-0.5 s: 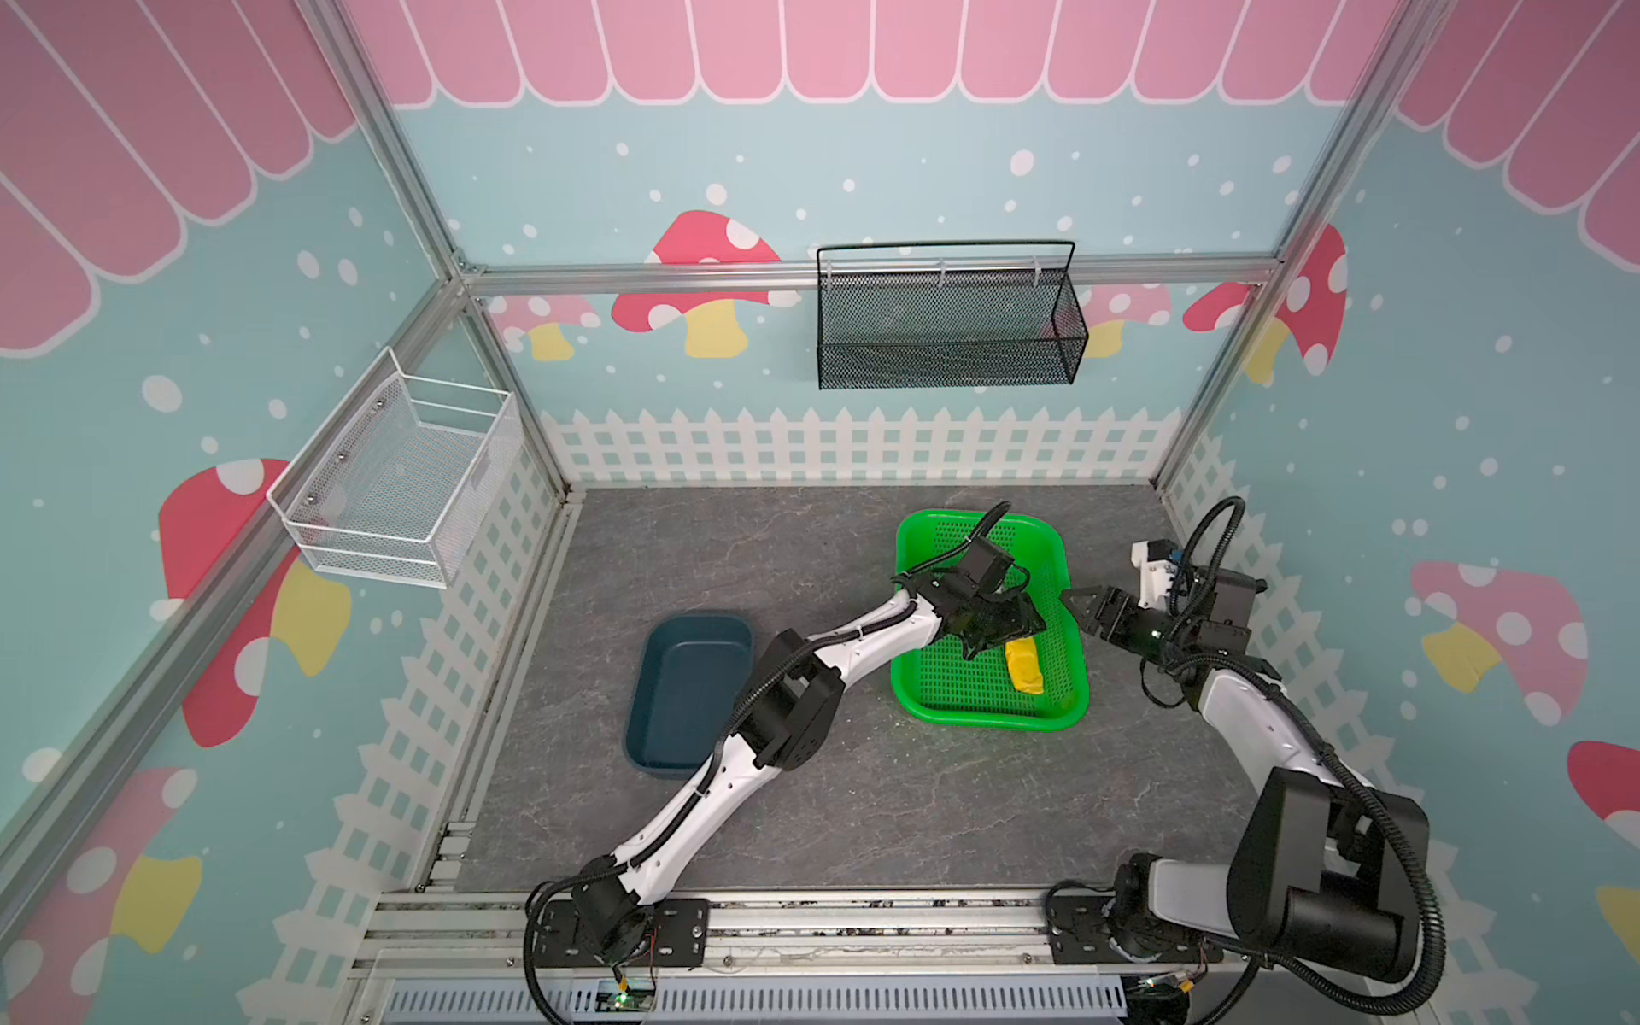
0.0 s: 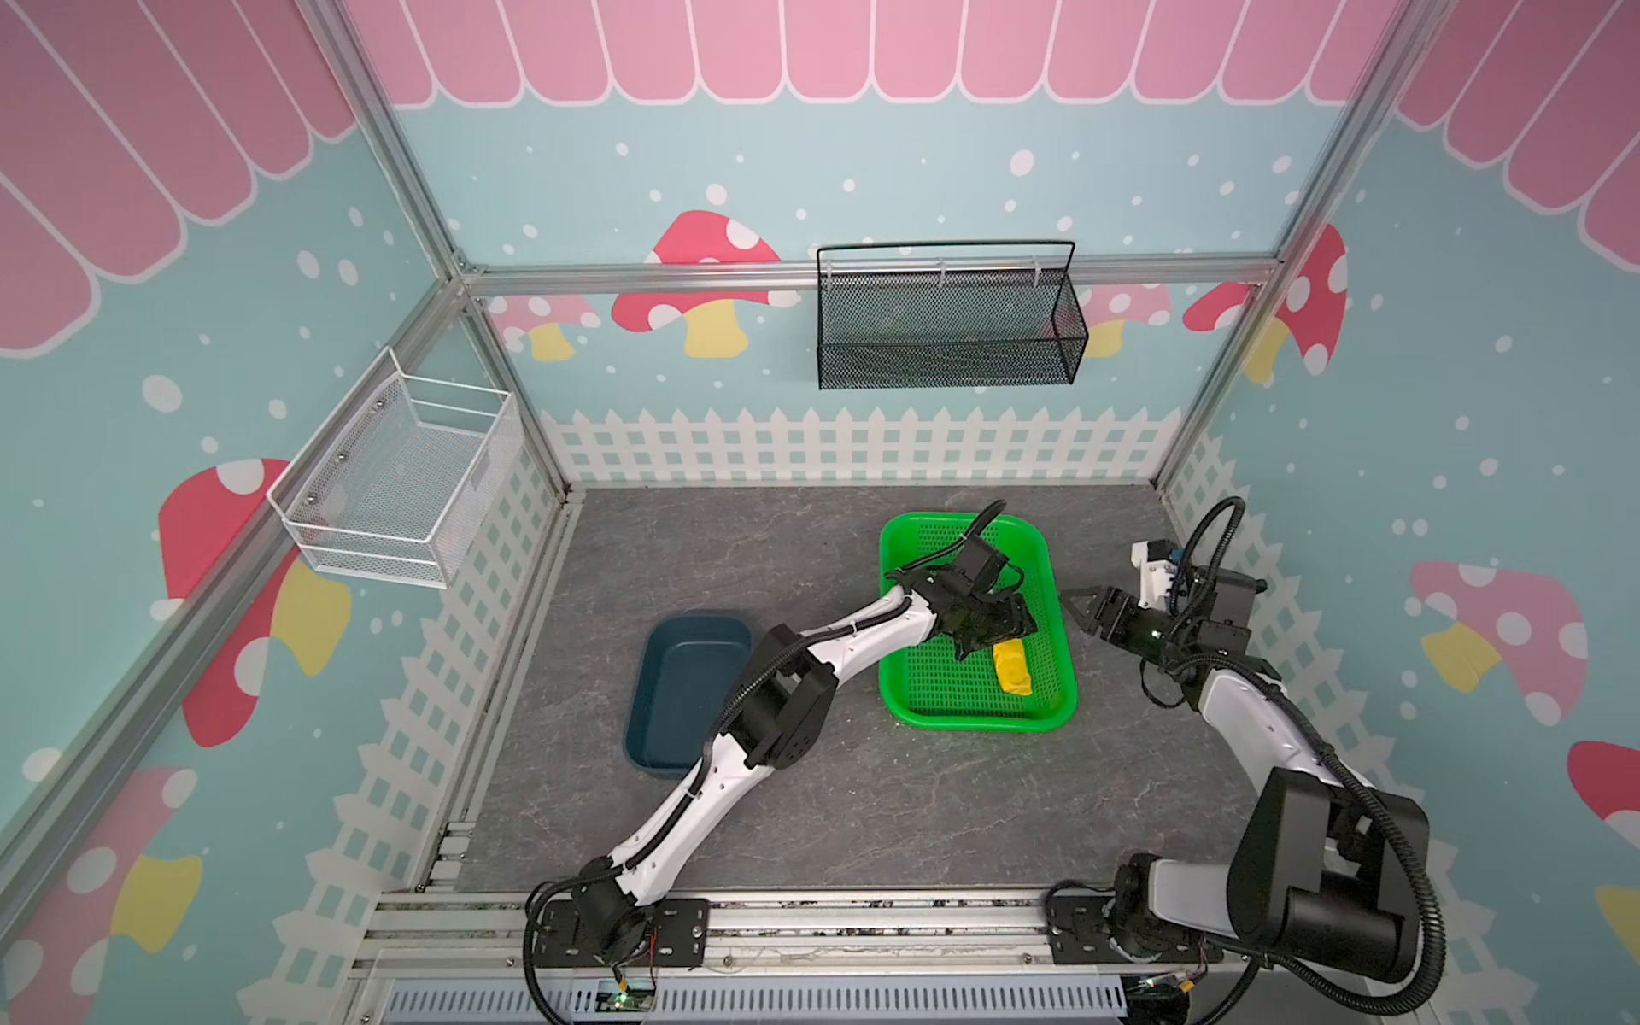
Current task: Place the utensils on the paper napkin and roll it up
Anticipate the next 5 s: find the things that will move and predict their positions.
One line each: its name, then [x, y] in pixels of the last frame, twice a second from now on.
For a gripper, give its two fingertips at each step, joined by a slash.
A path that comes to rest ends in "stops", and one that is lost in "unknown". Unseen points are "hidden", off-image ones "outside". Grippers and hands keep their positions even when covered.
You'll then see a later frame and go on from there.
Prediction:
robot's left gripper: [997, 638]/[1033, 628] [989, 637]/[1027, 627] [977, 640]/[1011, 631] [988, 639]/[1009, 634] [993, 641]/[1019, 634] [982, 617]/[1022, 609] [892, 586]/[940, 585] [665, 606]/[726, 585] [606, 633]/[669, 611] [622, 615]/[685, 604] [627, 622]/[688, 613]
robot's right gripper: [1068, 593]/[1091, 608] [1067, 593]/[1090, 608] [1066, 596]/[1089, 611] [1065, 597]/[1087, 612] [1063, 599]/[1084, 614] [1064, 605]/[1086, 621] [1123, 596]/[1163, 615] [1094, 619]/[1140, 625] [1063, 621]/[1111, 619] [1077, 614]/[1131, 617] [1077, 613]/[1144, 620]

